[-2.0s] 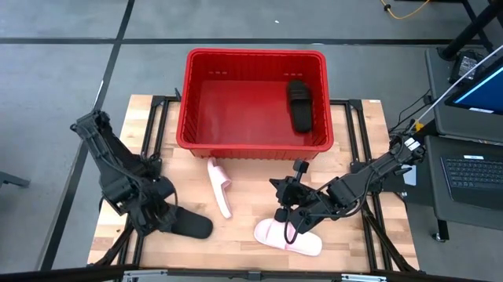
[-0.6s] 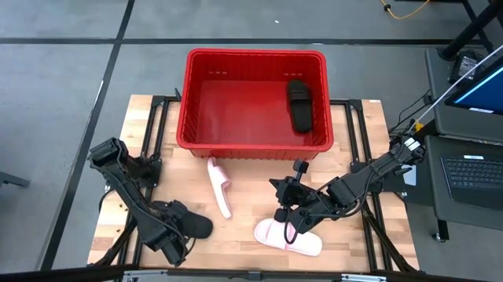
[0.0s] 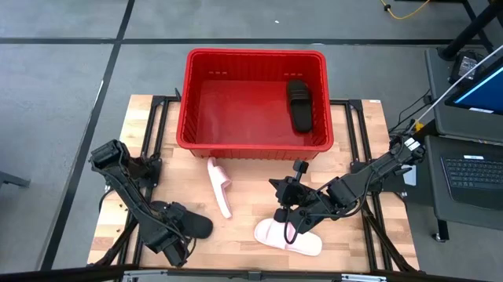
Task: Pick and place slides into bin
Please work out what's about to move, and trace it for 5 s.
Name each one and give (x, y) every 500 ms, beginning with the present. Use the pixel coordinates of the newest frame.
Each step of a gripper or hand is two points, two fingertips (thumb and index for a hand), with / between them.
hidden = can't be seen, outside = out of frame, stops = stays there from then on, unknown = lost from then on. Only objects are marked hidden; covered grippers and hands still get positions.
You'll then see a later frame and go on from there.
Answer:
black slide sandal: (182, 221) (180, 221) (178, 224) (183, 226) (189, 227) (204, 223) (219, 205) (230, 176) (233, 160) (238, 150) (247, 143)
robot's left gripper: (166, 223)/(173, 228) (163, 225)/(170, 228) (162, 226)/(164, 227) (168, 223)/(168, 223) (175, 217)/(175, 217) (196, 205)/(197, 205) (213, 188)/(213, 188) (219, 160)/(219, 160) (221, 140)/(221, 140) (222, 131)/(222, 131) (237, 126)/(237, 127)
robot's right gripper: (270, 181)/(270, 181) (270, 181)/(270, 181) (270, 181)/(270, 181) (270, 181)/(270, 181) (270, 182)/(270, 181) (264, 184)/(265, 183) (257, 186)/(257, 185) (253, 183)/(254, 180) (244, 163)/(248, 154) (239, 152)/(242, 143) (245, 147)/(249, 138)

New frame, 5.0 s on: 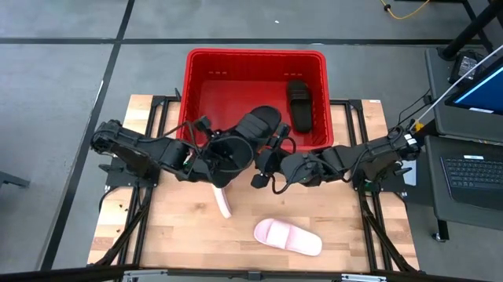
black slide sandal: (247, 143) (249, 143) (255, 146) (253, 153) (252, 153) (251, 145) (252, 129) (254, 110) (263, 86) (269, 92) (272, 99)
robot's left gripper: (237, 126)/(237, 127) (239, 130)/(239, 130) (241, 138)/(241, 139) (241, 146)/(242, 146) (243, 145)/(244, 145) (237, 140)/(239, 146) (212, 120)/(214, 127) (197, 116)/(199, 122) (186, 100)/(189, 106) stops
robot's right gripper: (245, 147)/(249, 138) (251, 143)/(255, 135) (253, 141)/(257, 133) (256, 138)/(257, 135) (257, 136)/(258, 135) (257, 131)/(257, 130) (261, 118)/(261, 118) (259, 95)/(260, 94) (267, 70)/(267, 69) (271, 76)/(272, 75) (275, 85)/(276, 85)

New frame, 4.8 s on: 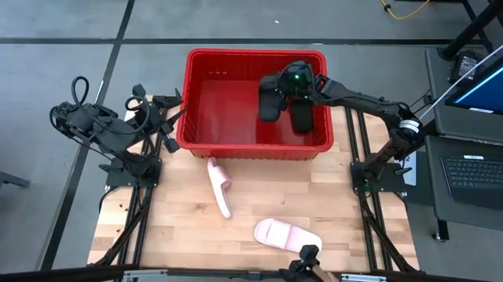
human hand: (308, 275)/(314, 266) (310, 272)/(317, 262) (312, 267)/(320, 256) (308, 263)/(315, 251) (305, 259)/(311, 247) (305, 257)/(311, 245) (304, 255)/(311, 244) (304, 254)/(310, 243) stops

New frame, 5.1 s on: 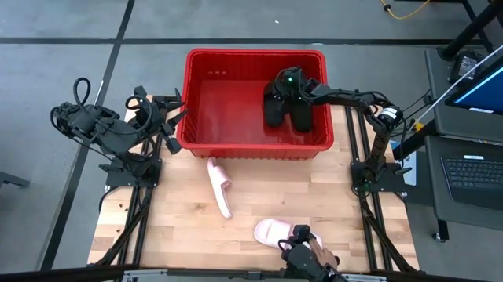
human hand: (304, 252)/(311, 239) (305, 254)/(313, 240) (305, 256)/(313, 244) (305, 259)/(313, 248) (303, 264)/(312, 254) outside outside outside outside outside outside
robot's left gripper: (186, 103)/(190, 109) (187, 104)/(190, 110) (187, 105)/(191, 111) (187, 105)/(191, 111) (187, 105)/(191, 111) (190, 111)/(193, 116) (191, 133)/(192, 140) (188, 166)/(188, 167) (192, 180)/(192, 180) (215, 205)/(215, 205) (235, 229)/(235, 229)
robot's right gripper: (275, 90)/(277, 86) (276, 93)/(278, 88) (278, 95)/(280, 90) (277, 94)/(279, 90) (276, 95)/(278, 90) (273, 91)/(273, 90) (255, 99)/(255, 98) (255, 132)/(255, 132) (263, 178)/(263, 177) (292, 202)/(292, 202) (312, 232)/(312, 231)

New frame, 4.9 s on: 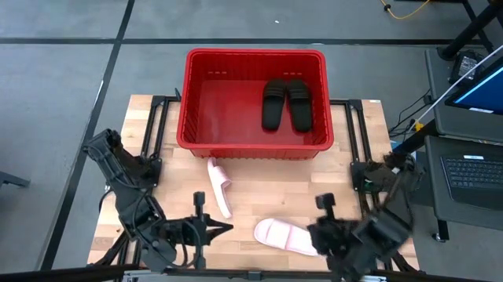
robot's left gripper: (233, 227)/(233, 227) (236, 225)/(236, 225) (240, 219)/(240, 219) (240, 224)/(240, 225) (237, 230)/(237, 230) stops
robot's right gripper: (309, 229)/(309, 228) (312, 243)/(312, 243) (306, 241)/(306, 241) (294, 249)/(294, 248) (292, 245)/(291, 244) (291, 245)/(288, 238) (291, 240)/(288, 234) (288, 239)/(285, 233) (289, 232)/(286, 226) (288, 231)/(285, 225) (285, 228)/(282, 222)

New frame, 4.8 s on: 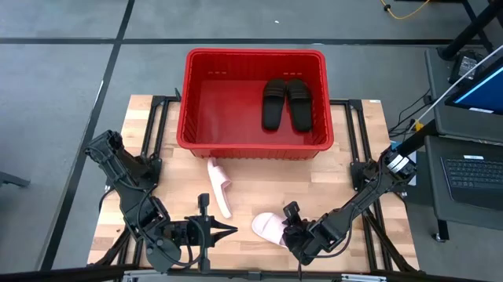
pink slide sandal: (283, 234) (280, 235) (277, 235) (273, 236) (268, 219) (262, 202) (255, 185) (248, 167) (243, 160) (243, 147) (244, 141)
robot's left gripper: (237, 229)/(237, 230) (237, 229)/(237, 230) (237, 229)/(237, 230) (237, 232)/(237, 233) (239, 231)/(239, 231) (242, 224)/(242, 224) (235, 197)/(236, 199) (235, 183)/(236, 185) (235, 167)/(240, 175) (240, 149)/(246, 157) (242, 140)/(247, 148)
robot's right gripper: (286, 229)/(283, 223) (284, 228)/(283, 225) (285, 228)/(285, 228) (277, 229)/(277, 229) (276, 209)/(276, 209) (272, 194)/(272, 194) (265, 173)/(265, 173) (260, 155)/(260, 155) (256, 148)/(256, 148) (256, 135)/(256, 135) (256, 126)/(256, 126)

